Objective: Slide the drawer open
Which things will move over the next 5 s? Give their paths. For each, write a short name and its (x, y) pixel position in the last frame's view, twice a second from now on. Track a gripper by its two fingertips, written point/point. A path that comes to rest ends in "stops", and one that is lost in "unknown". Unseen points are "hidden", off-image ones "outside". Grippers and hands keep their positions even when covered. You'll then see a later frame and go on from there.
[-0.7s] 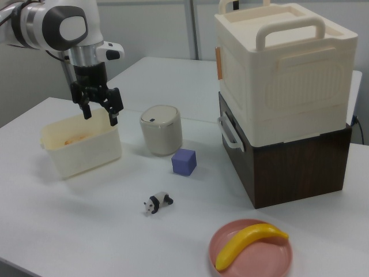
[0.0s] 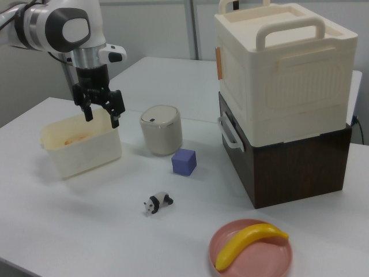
wooden drawer with white handle: (271, 128) (271, 128) (271, 128) (271, 128) (271, 128) (271, 128) (271, 128) (259, 131) (245, 135) (234, 138) (230, 139)
gripper: (116, 128)/(92, 122) (135, 128)/(104, 128) (166, 115)/(138, 123) (203, 119)/(177, 131) (219, 131)/(194, 141) (232, 131)/(207, 141) (231, 138)/(207, 146) (222, 144)/(200, 149) (201, 146)/(178, 150) (188, 144)/(166, 149) (178, 142)/(152, 147)

